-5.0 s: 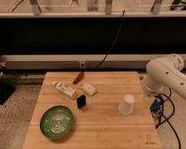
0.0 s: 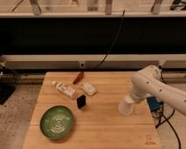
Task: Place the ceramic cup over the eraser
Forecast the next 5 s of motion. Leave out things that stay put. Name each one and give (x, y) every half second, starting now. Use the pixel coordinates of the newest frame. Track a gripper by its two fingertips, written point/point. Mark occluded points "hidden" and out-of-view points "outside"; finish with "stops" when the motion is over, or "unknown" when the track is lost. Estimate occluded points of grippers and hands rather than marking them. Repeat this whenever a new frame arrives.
white ceramic cup: (127, 105) (127, 106) (128, 106) (128, 107) (128, 108) (129, 108) (129, 109) (130, 110) (131, 110) (131, 110) (132, 110)
robot's right gripper: (136, 112)/(127, 97) (135, 112)/(128, 98) (134, 107)/(131, 102) (136, 110)/(130, 100) (137, 111)/(130, 99) (139, 114)/(130, 99) (141, 115)/(129, 97) (139, 115)/(126, 98) (136, 115)/(125, 101) (132, 110)/(128, 106) (133, 107)/(132, 106)

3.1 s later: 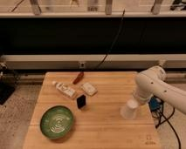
white ceramic cup: (129, 109) (130, 110) (131, 110) (131, 110) (131, 110) (127, 107) (123, 105) (118, 102) (114, 100) (110, 97) (105, 95)
robot's right gripper: (141, 115)/(129, 97) (139, 116)/(126, 98) (135, 114)/(125, 102) (131, 109)/(129, 107) (132, 106)/(131, 105) (131, 104)/(130, 103) (126, 102)/(125, 101) (121, 100)/(120, 99) (116, 97)/(115, 96) (109, 94)/(108, 93) (102, 92)/(101, 92)

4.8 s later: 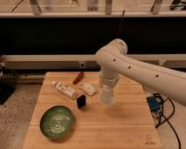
white ceramic cup: (108, 95) (101, 95) (96, 97) (97, 94) (96, 92) (93, 89) (87, 90) (83, 94) (81, 97) (81, 99) (81, 100)
robot's right gripper: (107, 93)/(105, 92) (101, 92)/(100, 91) (96, 93)/(95, 93) (96, 91)/(95, 91) (96, 89)/(95, 89) (92, 86)/(91, 86) (85, 87)/(84, 87) (82, 91)/(81, 90) (80, 93)/(79, 93) (79, 95)/(78, 95) (79, 97)/(78, 97)

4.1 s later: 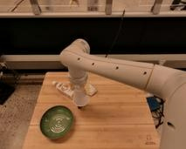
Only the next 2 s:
white ceramic cup: (81, 97) (81, 99) (81, 101) stops
robot's right gripper: (80, 93)/(78, 93) (80, 95)/(78, 95) (79, 97)/(78, 97) (82, 100)/(75, 97) (89, 101)/(71, 96)

